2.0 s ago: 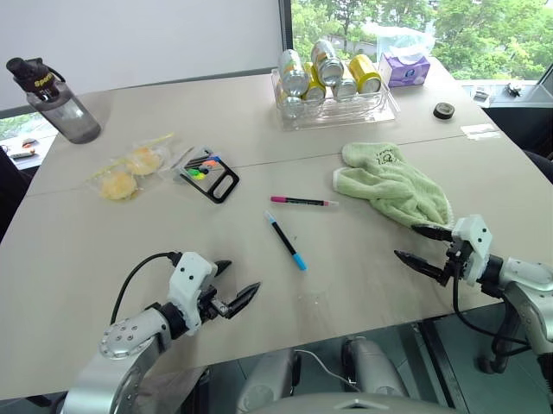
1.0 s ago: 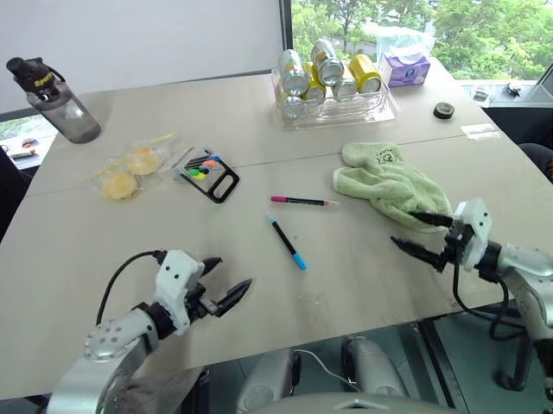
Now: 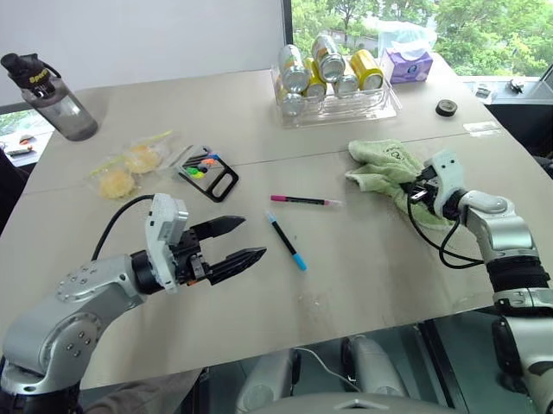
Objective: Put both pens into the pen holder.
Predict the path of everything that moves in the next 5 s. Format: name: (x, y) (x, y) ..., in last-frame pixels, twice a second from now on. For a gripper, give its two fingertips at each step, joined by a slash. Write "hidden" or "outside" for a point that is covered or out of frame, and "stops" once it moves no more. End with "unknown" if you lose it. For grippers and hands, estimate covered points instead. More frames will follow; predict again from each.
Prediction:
green towel: (398, 180) (489, 191) (499, 205) stops
black pen with pink cap: (304, 201) (304, 201) (296, 200) (301, 200) (296, 200) (321, 196) (288, 186) (268, 179) (252, 161) (219, 141) (210, 158)
left gripper: (245, 219)/(267, 248) (263, 208)/(281, 241) (263, 209)/(282, 241) (221, 243)/(244, 272) (210, 235)/(236, 265) (222, 210)/(251, 233) (258, 181)/(272, 188) (275, 165)/(279, 163) (265, 149)/(270, 152) (238, 120)/(244, 130) (226, 141)/(230, 148)
right gripper: (400, 183)/(399, 188) (496, 189)/(494, 193) (499, 173)/(465, 190) (334, 169)/(321, 201) (321, 192)/(314, 209) (341, 203)/(338, 208) (313, 198)/(309, 205) (296, 194)/(291, 203) (358, 180)/(346, 198) (387, 170)/(376, 189) (384, 164)/(374, 184)

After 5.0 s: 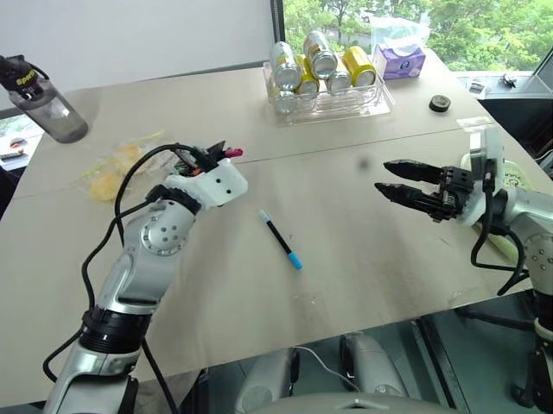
black pen with pink cap: (210, 158) (202, 159) (202, 165) hidden hidden (188, 166) (186, 166) (185, 166) hidden hidden hidden
black pen with blue cap: (281, 240) (281, 240) (281, 240) (280, 239) (279, 239) (278, 239) (274, 239) (270, 240) (275, 223) (281, 201) (287, 183)
left gripper: (226, 141)/(230, 148) (217, 143)/(220, 151) (188, 128)/(216, 158) (199, 141)/(232, 167) (213, 157)/(251, 176) (224, 192)/(257, 214) (196, 228)/(226, 254) (168, 265)/(194, 295) (204, 229)/(224, 249) (245, 194)/(256, 202) (278, 164)/(283, 162)
right gripper: (384, 164)/(374, 184) (385, 162)/(375, 183) (385, 162)/(375, 183) (383, 166)/(373, 187) (382, 171)/(371, 192) (354, 189)/(345, 209) (317, 215)/(311, 228) (280, 240)/(276, 247) (283, 222)/(278, 230) (286, 200)/(280, 210) (292, 185)/(280, 202)

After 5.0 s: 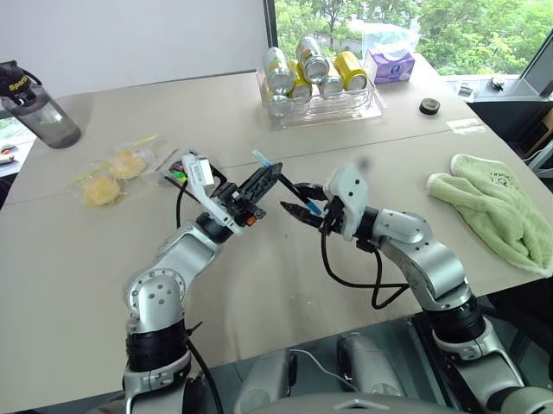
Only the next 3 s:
black pen with blue cap: (287, 183) (261, 173) (235, 162) (218, 156) hidden hidden hidden
left gripper: (278, 164)/(283, 162) (262, 156)/(267, 159) (246, 148)/(251, 155) (234, 143)/(241, 154) (228, 136)/(247, 156) (222, 130)/(253, 158) (230, 141)/(270, 169)
right gripper: (292, 185)/(280, 202) (325, 177)/(313, 195) (357, 169)/(346, 188) (377, 164)/(367, 184) (378, 165)/(367, 186) (379, 167)/(368, 187) (381, 171)/(371, 191)

